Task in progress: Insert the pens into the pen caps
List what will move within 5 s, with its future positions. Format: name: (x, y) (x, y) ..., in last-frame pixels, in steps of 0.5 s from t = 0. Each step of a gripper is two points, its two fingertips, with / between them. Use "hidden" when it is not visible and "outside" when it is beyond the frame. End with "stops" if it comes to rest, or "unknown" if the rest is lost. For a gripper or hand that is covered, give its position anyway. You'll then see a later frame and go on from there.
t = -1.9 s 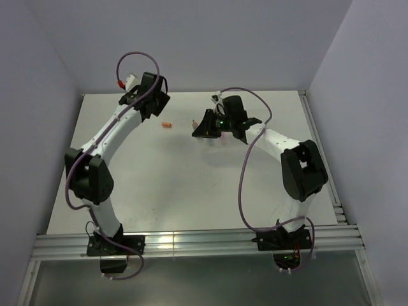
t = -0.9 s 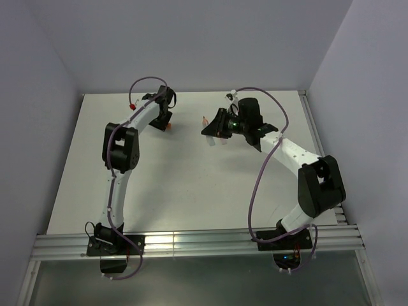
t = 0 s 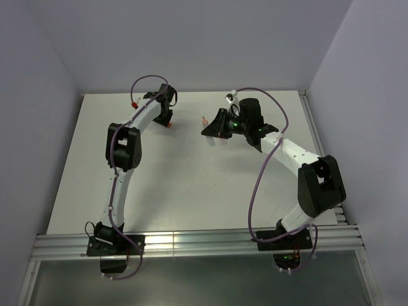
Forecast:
orange pen cap: (167, 125) (167, 127) (163, 114) (164, 107) (166, 107) (167, 107) (168, 107) (169, 109) (170, 112) (170, 115) (172, 116)
orange-tipped translucent highlighter pen: (208, 131) (208, 131) (193, 134) (177, 126) (176, 126) (176, 125) (175, 125) (176, 126) (177, 128) (177, 130) (180, 132)
robot's left gripper: (166, 126)/(167, 123) (166, 128)/(167, 126) (162, 113)/(163, 110) (164, 107)/(164, 105) (161, 105)/(161, 104) (166, 106)/(166, 105) (169, 108)/(169, 106) (169, 112)/(169, 111) (171, 113)/(171, 112) (172, 116)/(171, 115) (174, 118)/(174, 118)
robot's right gripper: (202, 132)/(204, 133) (202, 133)/(204, 133) (187, 137)/(189, 137) (172, 130)/(173, 131) (171, 128)/(172, 129) (170, 129)/(171, 130) (170, 130)/(171, 130) (170, 129)/(172, 129) (172, 130)/(173, 130) (173, 133)/(173, 134) (174, 135)/(175, 135)

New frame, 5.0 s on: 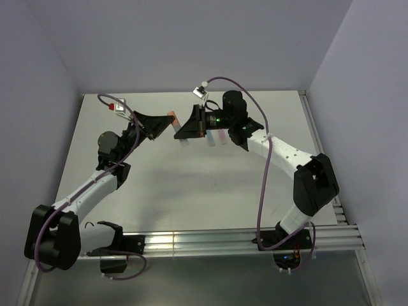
orange pen cap: (172, 117) (175, 120) (177, 124) (177, 125) (178, 127) (178, 129) (185, 111) (193, 116) (198, 127) (197, 127) (194, 117)
orange-tipped translucent highlighter pen: (180, 132) (182, 136) (184, 140) (184, 142) (185, 144) (185, 146) (188, 127) (197, 132) (202, 142) (201, 141) (207, 130)
robot's left gripper: (174, 118)/(174, 118) (177, 122)/(178, 122) (179, 126)/(180, 126) (181, 128)/(182, 128) (180, 131)/(181, 131) (180, 133)/(181, 133) (186, 148)/(186, 148) (166, 143)/(171, 144) (159, 142)/(167, 141) stops
robot's right gripper: (174, 135)/(175, 135) (177, 139)/(177, 138) (178, 143)/(178, 142) (179, 145)/(179, 145) (179, 146)/(180, 146) (180, 148)/(180, 147) (182, 135)/(182, 135) (188, 132)/(189, 131) (197, 148)/(197, 146) (196, 150)/(196, 147) (203, 120)/(205, 119)

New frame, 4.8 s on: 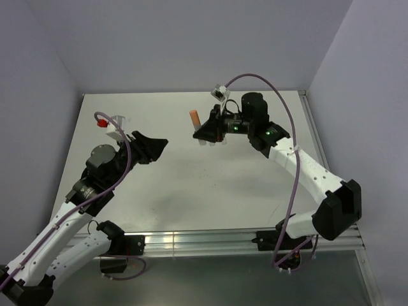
orange pen cap: (194, 117) hidden hidden hidden hidden (238, 122) (238, 122) (238, 122) (238, 122) hidden hidden
orange-tipped translucent highlighter pen: (199, 131) (224, 128) (237, 128) stops
robot's left gripper: (158, 140)/(166, 139) (157, 140)/(167, 139) (156, 140)/(165, 139) (157, 144)/(165, 142) (155, 143)/(164, 142) (157, 145)/(166, 144) (157, 146)/(166, 144) (157, 142)/(166, 141) (156, 136)/(165, 135) (149, 135)/(158, 134) (146, 134)/(155, 134)
robot's right gripper: (194, 134)/(195, 133) (226, 118)/(229, 119) (236, 128)/(239, 129) (237, 132)/(241, 132) (234, 136)/(240, 137) (229, 129)/(242, 131) (229, 127)/(246, 130) (229, 123)/(248, 125) (228, 123)/(247, 125) (231, 120)/(250, 123) (235, 120)/(253, 121)

